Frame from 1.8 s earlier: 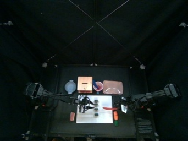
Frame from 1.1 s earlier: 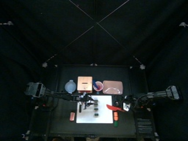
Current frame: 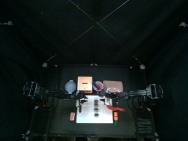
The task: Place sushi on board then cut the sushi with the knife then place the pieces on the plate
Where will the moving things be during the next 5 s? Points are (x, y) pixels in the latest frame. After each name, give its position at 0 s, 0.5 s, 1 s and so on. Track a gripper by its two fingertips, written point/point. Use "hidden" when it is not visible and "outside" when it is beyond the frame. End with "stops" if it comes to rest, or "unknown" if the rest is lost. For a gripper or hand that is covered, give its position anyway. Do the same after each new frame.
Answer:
dark green sushi piece: (96, 101) (96, 101) (96, 101) (97, 101) (100, 96) (105, 89) (106, 88) stops
right gripper: (99, 100)/(100, 95) (96, 101)/(97, 97) (95, 103)/(96, 99) (96, 102)/(97, 99) (100, 97)/(101, 94) (104, 90)/(106, 88) (105, 89)/(107, 85) (102, 93)/(104, 89) (98, 102)/(99, 97) (97, 104)/(97, 100) (96, 106)/(96, 103)

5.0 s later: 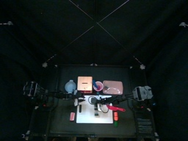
dark green sushi piece: (96, 105) (104, 96) (110, 90) (111, 89) hidden (111, 89) (111, 89) (111, 89) hidden (111, 89) (111, 89)
dark green sushi piece: (96, 109) (96, 109) (96, 109) (96, 109) (96, 109) (96, 109) (96, 109) (97, 108) (105, 97) (114, 89) hidden
right gripper: (95, 106)/(96, 103) (104, 97)/(104, 94) (109, 91)/(110, 89) (110, 90)/(112, 87) (106, 95)/(107, 90) (100, 105)/(100, 100) (97, 110)/(97, 106) (97, 110)/(97, 107) (105, 98)/(105, 96) (113, 90)/(114, 87) (113, 90)/(115, 87)

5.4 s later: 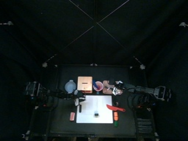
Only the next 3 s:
dark green sushi piece: (96, 115) (96, 115) (96, 115) (97, 114) (102, 105) (109, 92) (113, 83)
right gripper: (111, 91)/(113, 87) (102, 105)/(103, 100) (98, 114)/(97, 109) (97, 116)/(96, 112) (102, 106)/(102, 104) (108, 93)/(110, 90) (112, 84)/(114, 82)

